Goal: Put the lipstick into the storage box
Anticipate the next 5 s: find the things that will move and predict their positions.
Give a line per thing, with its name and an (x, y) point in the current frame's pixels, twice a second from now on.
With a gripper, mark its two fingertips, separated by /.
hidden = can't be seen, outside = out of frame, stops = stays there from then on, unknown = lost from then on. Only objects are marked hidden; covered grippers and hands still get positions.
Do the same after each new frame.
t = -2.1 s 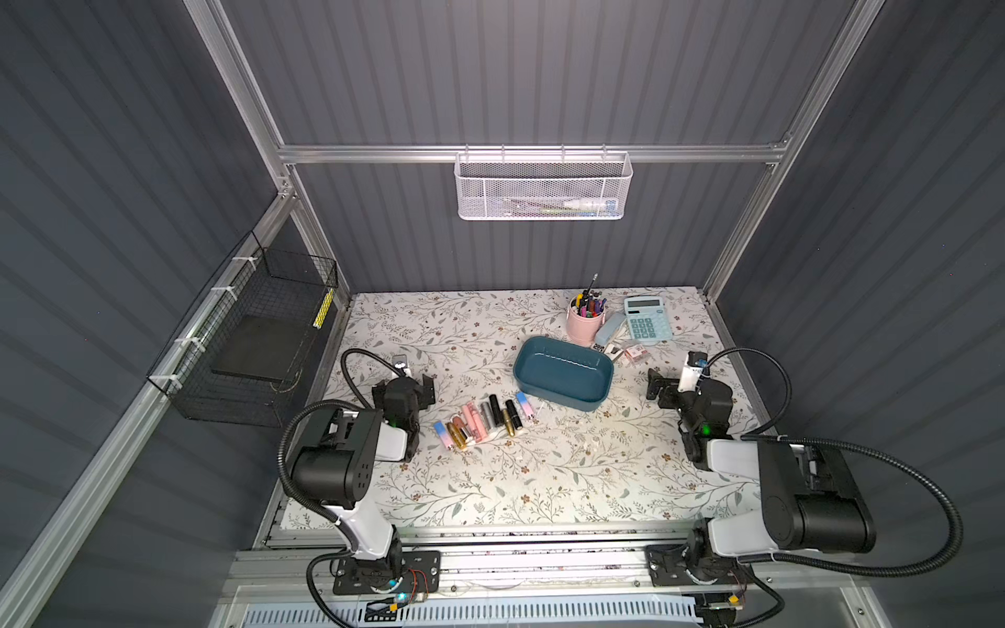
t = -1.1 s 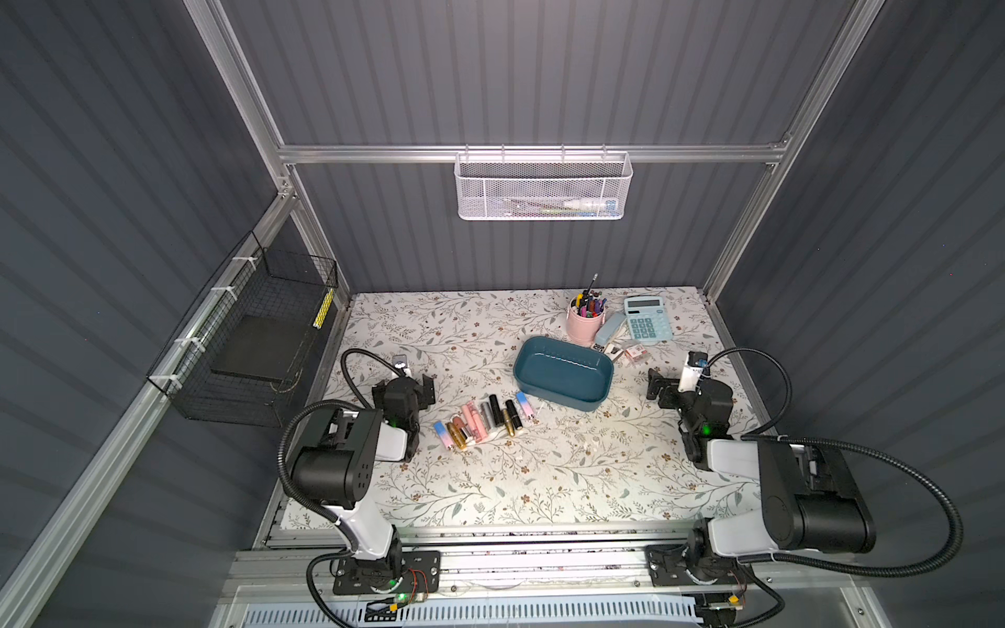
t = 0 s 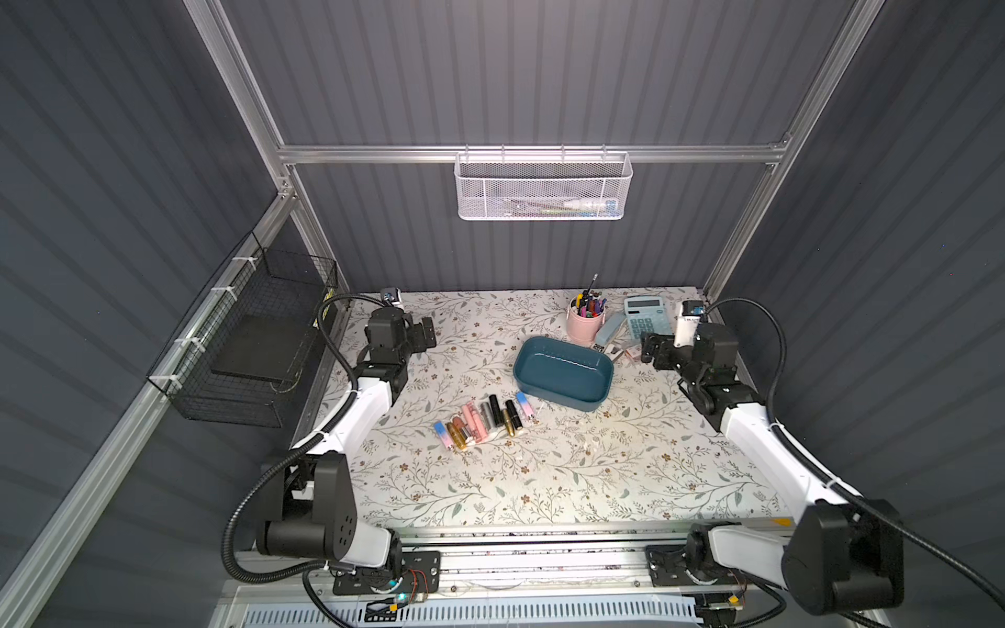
robot's left gripper: (384, 326)/(423, 321) (413, 382)/(446, 370) (402, 375)/(436, 362) (401, 342)/(440, 330) (404, 346)/(443, 335) (404, 357)/(442, 344) (402, 365)/(441, 351) (401, 369)/(440, 355) stops
robot's right gripper: (641, 335)/(677, 335) (578, 357)/(607, 351) (552, 345)/(568, 339) (556, 338)/(579, 333) (543, 380)/(562, 372) (527, 409)/(541, 402) (515, 412)/(528, 406) (512, 420)/(523, 414) stops

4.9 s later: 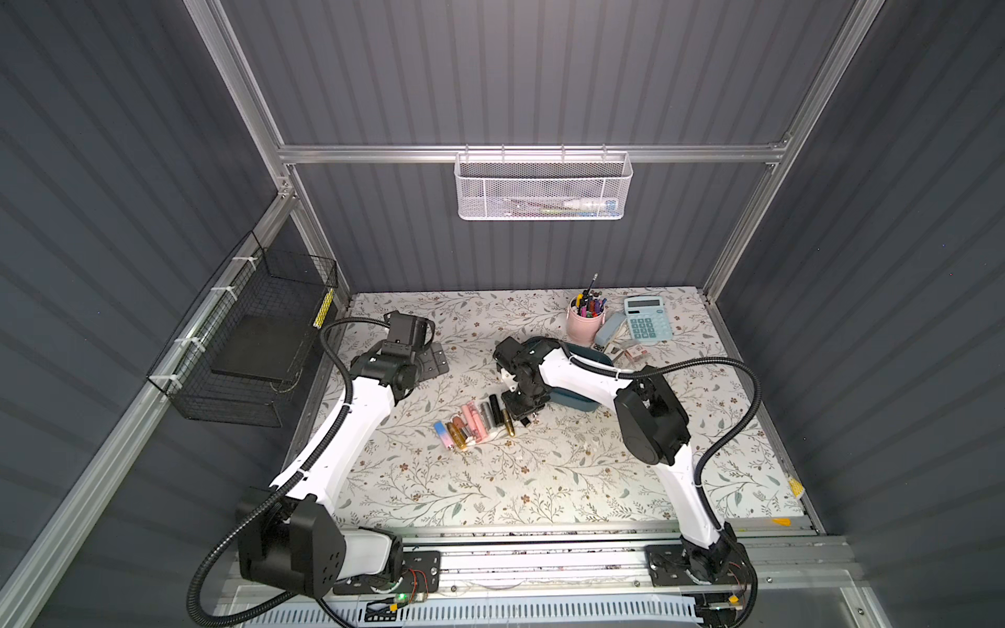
black lipstick: (521, 414) (521, 414) (520, 389) (552, 369) (579, 378) (581, 385) (576, 386) (565, 383) hidden hidden hidden
robot's right gripper: (513, 418)/(523, 414) (517, 418)/(524, 415) (514, 391)/(520, 388) (568, 362)/(575, 361) (576, 377)/(583, 377) (575, 383)/(584, 384) (574, 376)/(586, 376) (526, 395)/(538, 391) (513, 420)/(524, 415) (508, 422)/(519, 417) (508, 426)/(519, 421)

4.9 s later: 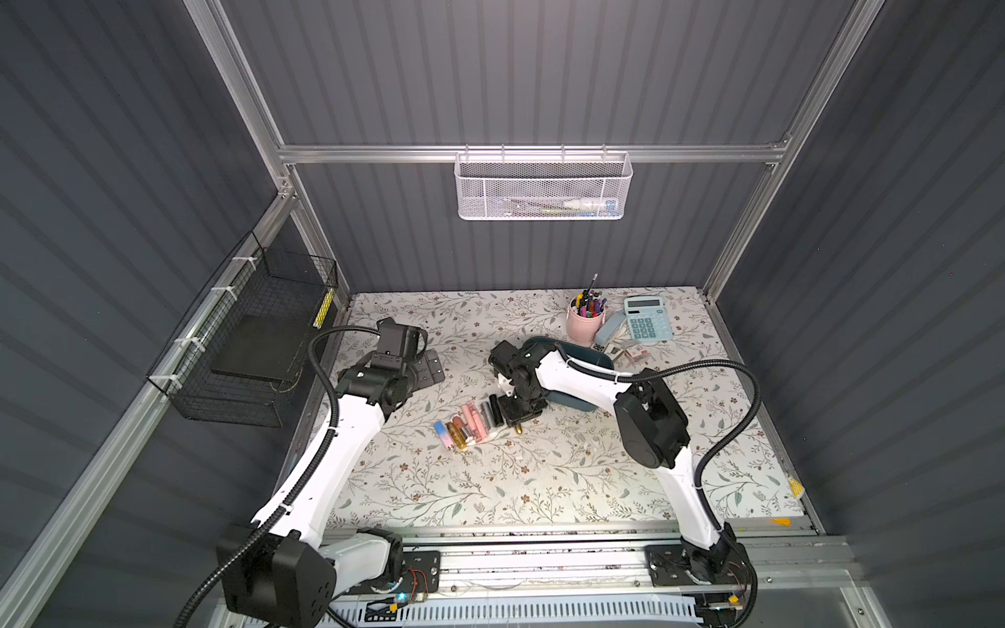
slim gold lipstick: (515, 421) (515, 421) (518, 419) (523, 409) (551, 373) (568, 371) (574, 383) stops
robot's left gripper: (391, 378)/(432, 365) (390, 382)/(431, 368) (390, 382)/(431, 369) (390, 382)/(431, 368) (401, 381)/(439, 366) (426, 387)/(461, 373) (443, 373)/(478, 361) (453, 367)/(487, 357) (437, 362)/(474, 350) (421, 365)/(459, 352) (417, 375)/(456, 364)
robot's right gripper: (508, 426)/(519, 421) (507, 426)/(518, 421) (513, 425)/(519, 422) (514, 414)/(520, 411) (537, 370)/(543, 368) (567, 373)/(574, 372) (571, 385)/(581, 384) (573, 369)/(586, 368) (541, 373)/(555, 370) (519, 376)/(532, 374) (502, 394)/(516, 391)

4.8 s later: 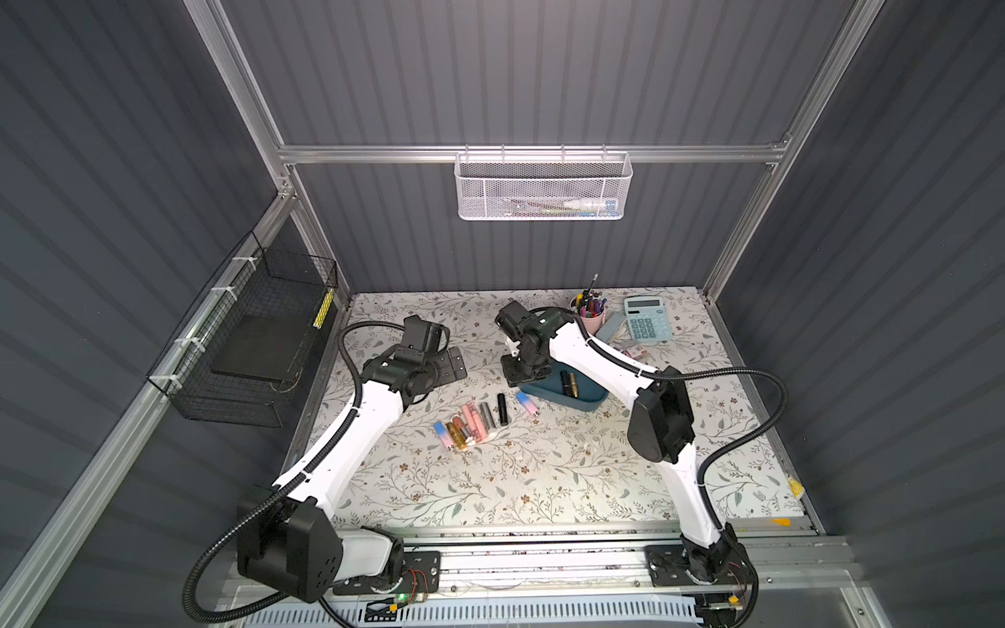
black lipstick with silver band: (502, 408) (502, 408) (502, 408) (505, 411) (507, 411) (508, 396) (518, 373) (562, 369) (584, 382) stops
robot's left gripper: (418, 374)/(457, 362) (413, 380)/(453, 370) (413, 389)/(454, 379) (412, 391)/(453, 381) (412, 391)/(453, 381) (410, 390)/(451, 380) (410, 392)/(451, 382) (410, 392)/(451, 383) (417, 393)/(456, 384) (425, 397)/(463, 386) (421, 411)/(458, 399)
robot's right gripper: (508, 385)/(521, 382) (499, 406)/(512, 403) (495, 409)/(507, 406) (498, 414)/(508, 412) (501, 414)/(508, 412) (501, 404)/(507, 403) (513, 374)/(519, 373) (562, 369)/(569, 369) (584, 387)/(591, 387) (584, 368)/(597, 368) (572, 388)/(585, 386)

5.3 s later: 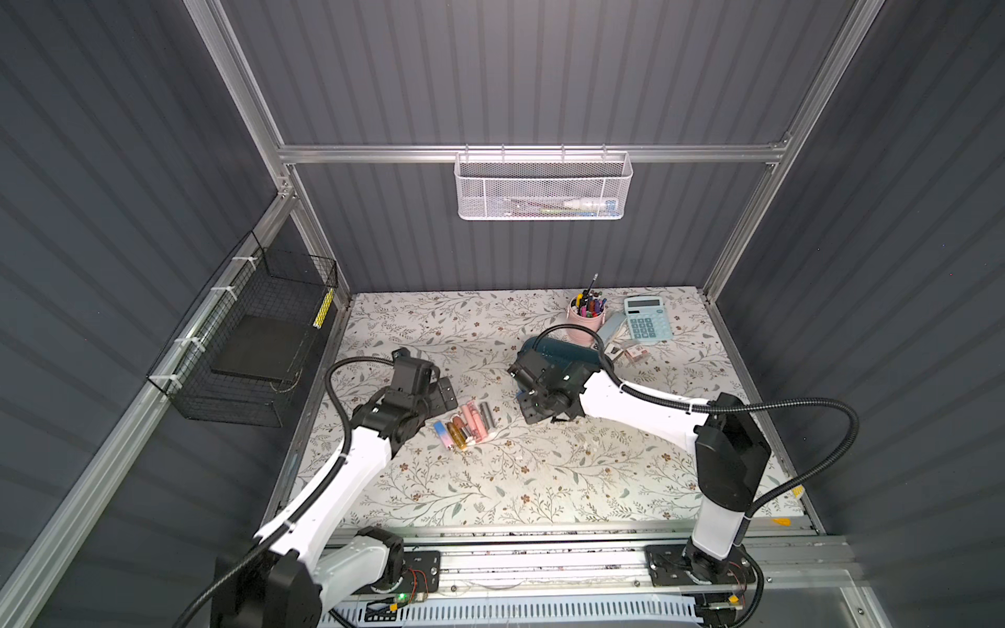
silver lipstick: (487, 416) (487, 416) hidden hidden hidden (490, 418) (494, 418) (511, 383) (560, 357) (575, 382) (576, 385)
robot's left gripper: (409, 402)/(447, 389) (394, 422)/(433, 407) (390, 421)/(429, 403) (385, 422)/(425, 403) (390, 419)/(428, 400) (391, 420)/(430, 401) (393, 420)/(431, 401) (392, 419)/(430, 401) (394, 420)/(433, 403) stops
robot's right gripper: (527, 407)/(542, 401) (502, 410)/(517, 403) (489, 423)/(501, 417) (481, 420)/(493, 414) (485, 423)/(497, 417) (483, 420)/(493, 415) (494, 419)/(501, 415) (508, 382)/(516, 379) (559, 355)/(567, 354) (567, 372)/(575, 371) (568, 374)/(580, 371)

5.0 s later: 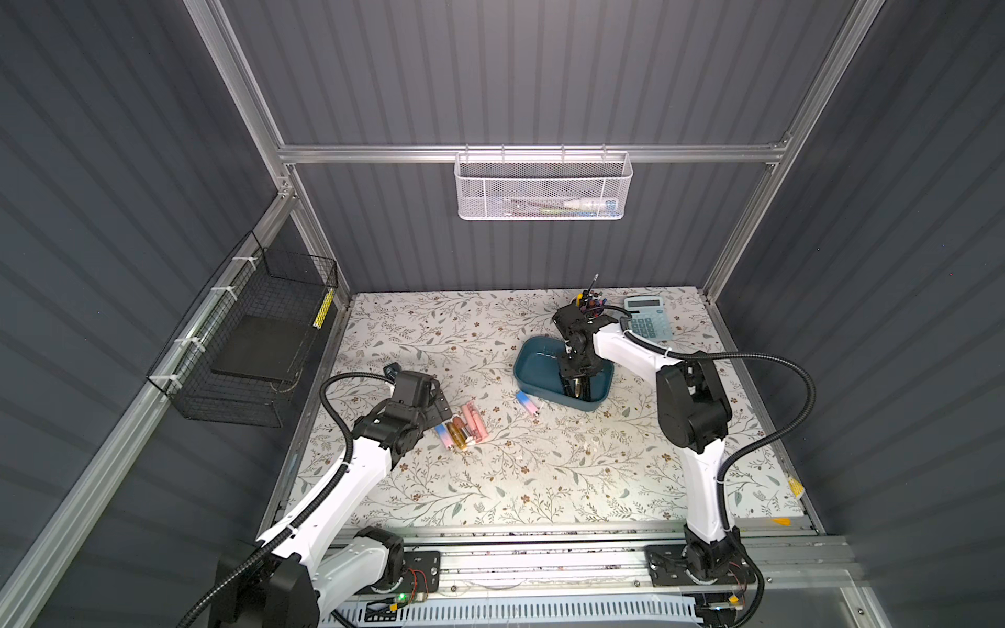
black lipstick: (568, 385) (586, 386) hidden hidden hidden hidden hidden (589, 388) stops
silver lipstick: (576, 385) hidden hidden (561, 371) (561, 371) (561, 371) hidden hidden (561, 371) (561, 371) (545, 377)
pink lip gloss tube: (477, 419) (477, 419) (477, 419) (477, 419) (477, 419) (477, 419) hidden hidden (574, 367) (578, 375) (579, 383)
robot's right gripper: (568, 375)/(580, 373) (527, 374)/(539, 369) (485, 407)/(497, 400) (476, 423)/(488, 416) (475, 428)/(487, 421) (480, 426)/(486, 422) (487, 405)/(492, 402) (532, 370)/(537, 367) (574, 365)/(579, 364) (574, 374)/(581, 372) (572, 374)/(583, 371)

